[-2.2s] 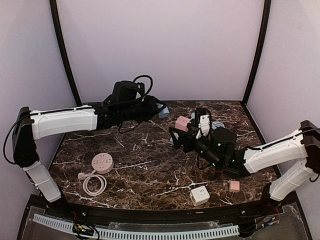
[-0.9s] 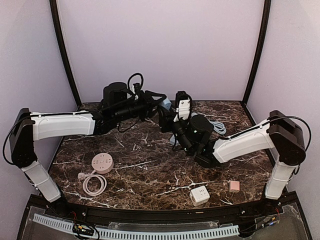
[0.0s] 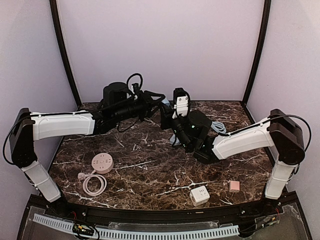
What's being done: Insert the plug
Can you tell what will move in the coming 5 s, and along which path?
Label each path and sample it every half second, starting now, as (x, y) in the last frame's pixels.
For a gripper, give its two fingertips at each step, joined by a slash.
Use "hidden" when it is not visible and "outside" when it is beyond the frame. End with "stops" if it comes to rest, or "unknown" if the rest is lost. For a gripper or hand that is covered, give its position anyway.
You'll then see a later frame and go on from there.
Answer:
light blue plug adapter: (166, 103) (172, 104) (181, 106) (207, 108) (216, 113) (220, 116) (223, 117) (223, 119) (216, 119) (217, 124) (216, 130)
blue power strip: (179, 135) (179, 135) (179, 135) (179, 135) (179, 135) (179, 135) (180, 134) (177, 135) (152, 143) (153, 154) (156, 157)
pink cube socket: hidden hidden (182, 125) (182, 125) (182, 125) (183, 124) (184, 124) (181, 124) (153, 134) (154, 144) (156, 147)
robot's left gripper: (161, 104)/(164, 98) (159, 108)/(165, 95) (154, 111)/(165, 98) (140, 124)/(156, 124) (152, 144)/(167, 154) (164, 140)/(178, 149) (171, 138)/(178, 142) (169, 139)/(175, 143) (143, 153)/(151, 155) (148, 166)/(157, 167) (154, 174)/(171, 179)
robot's right gripper: (160, 103)/(165, 102) (160, 106)/(165, 105) (179, 107)/(184, 107) (206, 108)/(211, 108) (216, 114)/(220, 114) (216, 116)/(221, 116) (221, 118)/(225, 118) (221, 120)/(225, 120) (214, 120)/(218, 119) (215, 123)/(219, 123) (215, 129)/(219, 128)

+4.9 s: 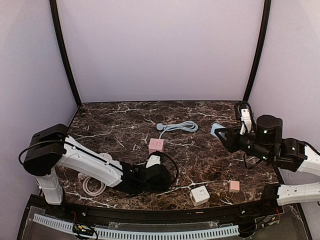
light blue plug adapter: (218, 130) (211, 130) (206, 128) (206, 127) (189, 132) (173, 142) (167, 154) (168, 159) stops
blue power strip: (155, 157) (156, 157) (157, 158) (164, 157) (166, 159) stops
pink cube socket: (156, 146) (157, 147) (157, 148) (163, 147) stops
robot's left gripper: (150, 174)/(168, 178) (148, 162)/(167, 169) (148, 167)/(165, 173) (162, 168)/(177, 174) (141, 149)/(160, 157) (113, 142)/(133, 149) (107, 142)/(127, 149) stops
robot's right gripper: (216, 130)/(221, 129) (210, 128)/(214, 127) (204, 127)/(209, 126) (205, 127)/(210, 125) (187, 129)/(192, 127) (165, 140)/(170, 139) (165, 154)/(170, 153) (165, 159)/(170, 158) stops

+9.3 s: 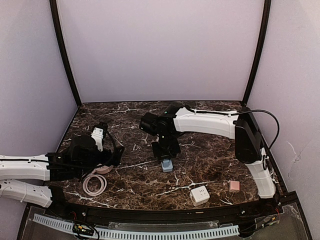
light blue plug adapter: (166, 161) (166, 159) (166, 158) (166, 157) (166, 157) (166, 156) (165, 149) (162, 141) (160, 137) stops
blue power strip: (166, 159) (166, 158) (166, 157) (166, 156) (166, 156) (166, 155) (165, 148) (162, 140) (161, 137) stops
pink cube socket: hidden hidden hidden (165, 144) (165, 144) (165, 143) (163, 137) (161, 130) (160, 127) stops
robot's left gripper: (104, 142)/(124, 148) (104, 142)/(124, 147) (103, 142)/(123, 148) (114, 146)/(132, 154) (149, 160)/(164, 174) (160, 159)/(171, 169) (159, 155)/(168, 162) (154, 144)/(164, 150) (140, 139)/(157, 148) (104, 149)/(125, 154) (84, 164)/(104, 163)
robot's right gripper: (164, 160)/(169, 159) (164, 160)/(169, 160) (161, 156)/(176, 153) (161, 135)/(180, 132) (187, 131)/(208, 129) (193, 128)/(214, 126) (195, 127)/(216, 126) (194, 127)/(215, 125) (194, 126)/(215, 124) (189, 127)/(210, 125) (191, 130)/(211, 127)

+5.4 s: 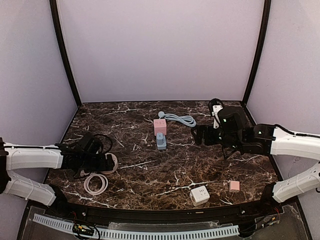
round pink power strip: (107, 164) (135, 170) (153, 175) (157, 176) (157, 176) (164, 172) (171, 168) (179, 164) (180, 163) stops
robot's left gripper: (97, 167)/(115, 164) (122, 166)/(137, 167) (153, 166)/(168, 168) (138, 161)/(154, 165) (125, 174)/(137, 178) (135, 178)/(144, 182) (148, 174)/(151, 175) (161, 166)/(166, 166) (151, 160)/(167, 167) (165, 163)/(178, 181) (173, 173)/(183, 193)
robot's right gripper: (192, 130)/(212, 128) (196, 129)/(216, 127) (203, 130)/(223, 128) (204, 130)/(224, 129) (203, 131)/(223, 130) (203, 131)/(223, 130) (206, 133)/(226, 131) (202, 143)/(221, 139) (198, 152)/(216, 148) (200, 164)/(218, 160) (202, 165)/(220, 163)

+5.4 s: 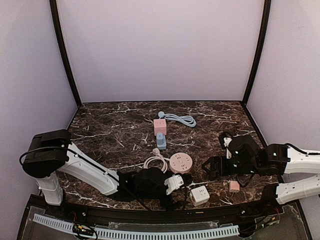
white cube adapter: (199, 196) (200, 195) (201, 194) (194, 190) (179, 175) (169, 172) (167, 169) (168, 166) stops
robot's left gripper: (182, 181)/(188, 203) (190, 188)/(197, 209) (197, 188)/(203, 200) (193, 186)/(197, 200) (176, 171)/(181, 185) (165, 168)/(169, 184) (165, 160)/(168, 177) (166, 157)/(170, 174) stops
robot's right gripper: (203, 166)/(221, 164) (203, 166)/(221, 165) (204, 166)/(221, 165) (203, 164)/(220, 163) (195, 160)/(208, 156) (180, 163)/(190, 158) (175, 170)/(182, 165) (173, 167)/(179, 161) (170, 166)/(173, 162) stops

